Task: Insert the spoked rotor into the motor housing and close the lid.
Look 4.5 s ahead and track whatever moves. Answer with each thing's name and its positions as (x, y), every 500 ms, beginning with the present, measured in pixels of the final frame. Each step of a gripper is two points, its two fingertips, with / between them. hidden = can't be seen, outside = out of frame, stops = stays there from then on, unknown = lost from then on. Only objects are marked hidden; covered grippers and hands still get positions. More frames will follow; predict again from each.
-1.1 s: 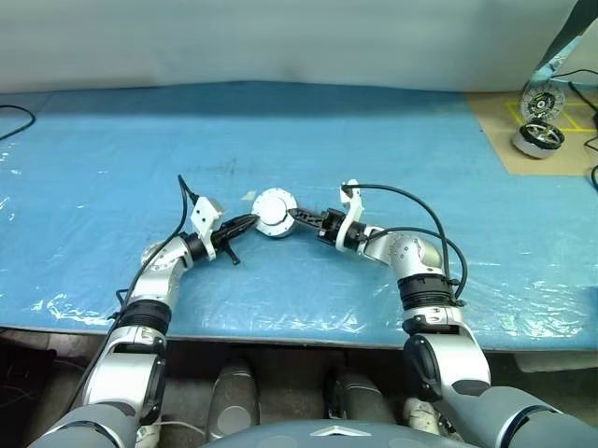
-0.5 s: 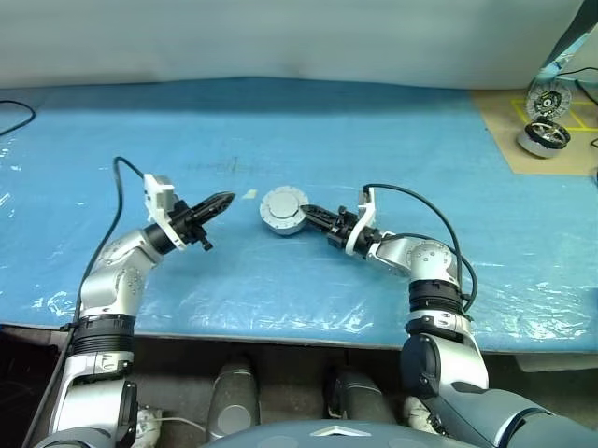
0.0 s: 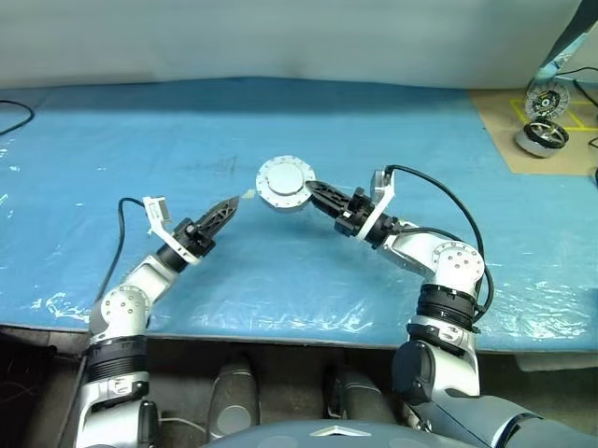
round silver motor housing with lid: (285, 184) (285, 187) (284, 187) (282, 188) (283, 186) (251, 165) (200, 165) (207, 187) (188, 187) (188, 187)
left gripper: (239, 196)/(235, 204) (268, 183)/(262, 203) (276, 185)/(268, 204) (284, 187)/(275, 205) (288, 184)/(279, 204) (255, 161)/(250, 183) (206, 161)/(204, 180) (215, 181)/(211, 195) (161, 167)/(158, 180) (219, 178)/(191, 179)
right gripper: (306, 183)/(307, 197) (306, 183)/(310, 198) (304, 184)/(309, 199) (303, 185)/(308, 199) (304, 183)/(308, 197) (302, 175)/(305, 193) (316, 189)/(320, 196) (306, 195)/(309, 203) (300, 203)/(305, 211) (343, 207)/(367, 206)

